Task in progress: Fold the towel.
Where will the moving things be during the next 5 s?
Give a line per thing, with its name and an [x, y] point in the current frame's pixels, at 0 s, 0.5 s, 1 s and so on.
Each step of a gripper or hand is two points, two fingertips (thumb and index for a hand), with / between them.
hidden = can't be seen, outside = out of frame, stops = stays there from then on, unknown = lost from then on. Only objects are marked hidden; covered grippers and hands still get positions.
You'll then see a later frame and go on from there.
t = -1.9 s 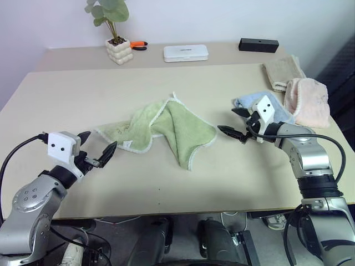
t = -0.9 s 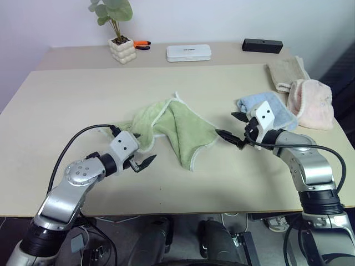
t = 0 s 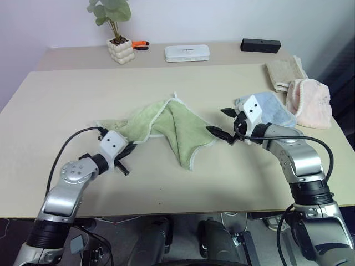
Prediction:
green towel: [166, 128] [166, 129] [164, 120] [147, 78] [148, 126] [146, 138] [146, 137] [147, 137] [149, 137] [157, 136] [166, 136]
left gripper: [135, 142]/[137, 144] [123, 142]/[125, 144] [108, 130]/[111, 132] [57, 76]/[60, 78] [60, 138]/[62, 139] [63, 139]/[65, 141] [89, 136]/[94, 141] [120, 137]/[130, 147] [152, 138]/[165, 152] [148, 140]/[162, 154] [145, 144]/[159, 156]
right gripper: [220, 110]/[206, 127] [219, 122]/[207, 130] [217, 114]/[215, 117] [230, 60]/[229, 62] [230, 114]/[229, 118] [221, 115]/[220, 118] [221, 121]/[216, 123] [224, 133]/[214, 134] [226, 145]/[212, 146] [227, 132]/[221, 132] [235, 118]/[232, 120]

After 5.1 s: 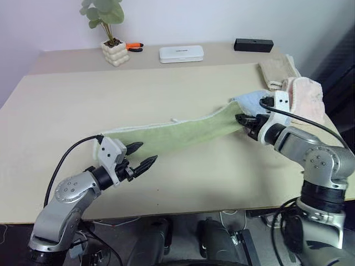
green towel: [169, 135] [155, 137] [154, 138] [153, 138] [153, 138] [157, 139] [156, 138] [121, 134] [140, 138] [145, 141] [147, 142]
left gripper: [144, 143]/[158, 155] [145, 146]/[160, 158] [139, 144]/[154, 156] [133, 145]/[149, 155] [105, 163]/[128, 162] [104, 143]/[108, 145] [108, 142]/[110, 145] [74, 116]/[77, 119] [147, 137]/[149, 139] [127, 121]/[133, 123] [128, 133]/[131, 135]
right gripper: [237, 115]/[235, 116] [183, 134]/[180, 136] [185, 125]/[176, 138] [180, 131]/[178, 134] [177, 104]/[171, 126] [165, 119]/[160, 149] [163, 120]/[158, 150] [168, 121]/[163, 150] [182, 119]/[175, 146] [184, 120]/[179, 136] [164, 129]/[162, 134]
human hand: outside outside outside [346, 115]/[344, 118] [321, 86]/[316, 83] [322, 86]/[317, 84] [317, 83]/[309, 81] [317, 83]/[308, 81] [311, 79]/[302, 78] stops

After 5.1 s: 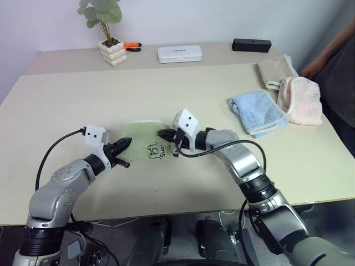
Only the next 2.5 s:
green towel: [148, 142] [148, 142] [155, 141] [138, 134] [34, 119] [28, 145]
left gripper: [130, 137]/[132, 139] [108, 132]/[115, 133] [118, 136]/[126, 137] [119, 135]/[121, 138] [21, 122]/[26, 125] [3, 160]/[9, 162]
right gripper: [159, 131]/[158, 134] [174, 122]/[169, 135] [174, 121]/[167, 147] [170, 125]/[165, 155] [169, 124]/[164, 155] [170, 126]/[166, 156]
human hand: [309, 79]/[301, 77] [310, 79]/[302, 78] [310, 79]/[302, 78] [312, 80]/[303, 78] [311, 80]/[303, 79] [312, 84]/[305, 83]

